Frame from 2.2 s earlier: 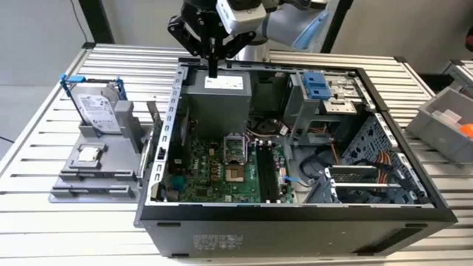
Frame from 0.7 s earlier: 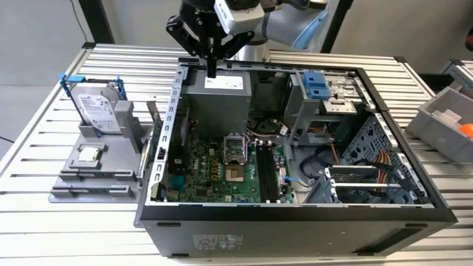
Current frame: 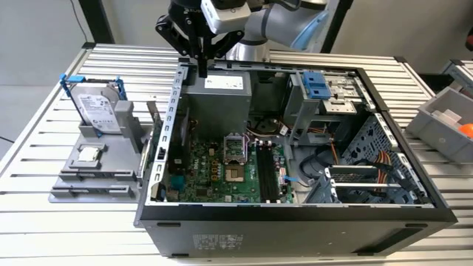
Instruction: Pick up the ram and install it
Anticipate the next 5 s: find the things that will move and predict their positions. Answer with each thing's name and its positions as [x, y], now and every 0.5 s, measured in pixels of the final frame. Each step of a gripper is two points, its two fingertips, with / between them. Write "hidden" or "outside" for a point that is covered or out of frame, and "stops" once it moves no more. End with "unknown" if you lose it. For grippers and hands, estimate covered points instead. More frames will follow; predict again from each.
gripper: [204, 75]/[204, 75] [200, 75]/[200, 75] [197, 74]/[197, 74] [194, 74]/[194, 74] [190, 74]/[190, 74] [186, 74]/[186, 74] [182, 74]/[182, 74] [179, 74]/[179, 74] [176, 74]/[176, 74] [173, 74]/[173, 74] [172, 74]/[172, 74]

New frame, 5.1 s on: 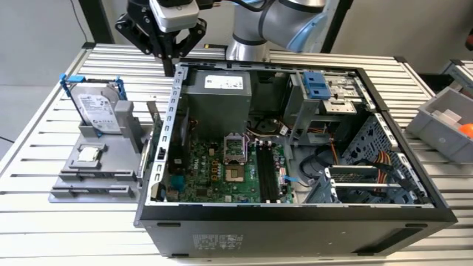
gripper: [172, 74]/[172, 74] [171, 74]/[171, 74] [170, 74]/[170, 74] [168, 74]/[168, 74] [163, 74]/[163, 74] [158, 73]/[158, 73] [153, 73]/[153, 73] [146, 73]/[146, 73] [140, 73]/[140, 73] [134, 73]/[134, 73] [129, 73]/[129, 73]

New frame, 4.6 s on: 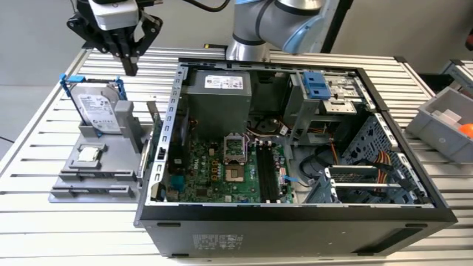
gripper: [133, 73]/[133, 73] [128, 73]/[128, 73] [124, 72]/[124, 72] [120, 72]/[120, 72] [115, 72]/[115, 72] [110, 72]/[110, 72] [104, 72]/[104, 72] [98, 72]/[98, 72] [92, 72]/[92, 72] [87, 71]/[87, 71] [84, 71]/[84, 71]

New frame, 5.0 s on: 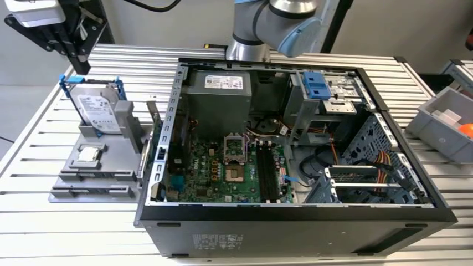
gripper: [84, 71]/[84, 71] [84, 71]/[84, 71] [84, 72]/[84, 72] [82, 75]/[82, 75] [80, 78]/[80, 78] [77, 83]/[77, 83] [74, 86]/[74, 86] [71, 87]/[71, 87] [68, 88]/[68, 88] [66, 91]/[66, 91] [63, 96]/[63, 96]

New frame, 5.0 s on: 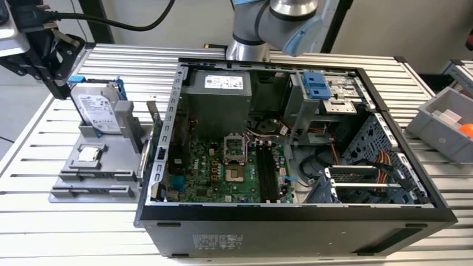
gripper: [63, 96]/[63, 96] [60, 100]/[60, 100] [57, 103]/[57, 103] [54, 107]/[54, 107] [52, 109]/[52, 109] stops

